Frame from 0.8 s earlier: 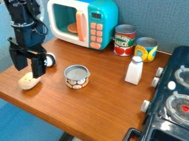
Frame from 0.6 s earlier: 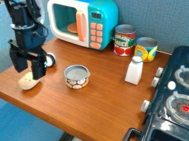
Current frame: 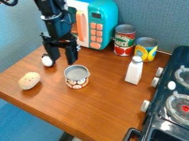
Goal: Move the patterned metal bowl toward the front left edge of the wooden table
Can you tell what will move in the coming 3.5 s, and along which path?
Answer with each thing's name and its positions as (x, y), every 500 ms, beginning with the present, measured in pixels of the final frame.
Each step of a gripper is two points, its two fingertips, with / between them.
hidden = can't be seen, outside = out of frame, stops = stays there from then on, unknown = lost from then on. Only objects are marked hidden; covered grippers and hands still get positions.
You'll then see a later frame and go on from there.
patterned metal bowl: (77, 77) (77, 77) (77, 77) (77, 77) (75, 79) (69, 86) (64, 89) (63, 91)
black robot gripper: (56, 60)/(71, 64) (72, 59)/(87, 63) (75, 61)/(89, 65) (77, 64)/(91, 68) (75, 69)/(91, 74) (68, 76)/(84, 81) (61, 76)/(76, 82) (59, 77)/(74, 82)

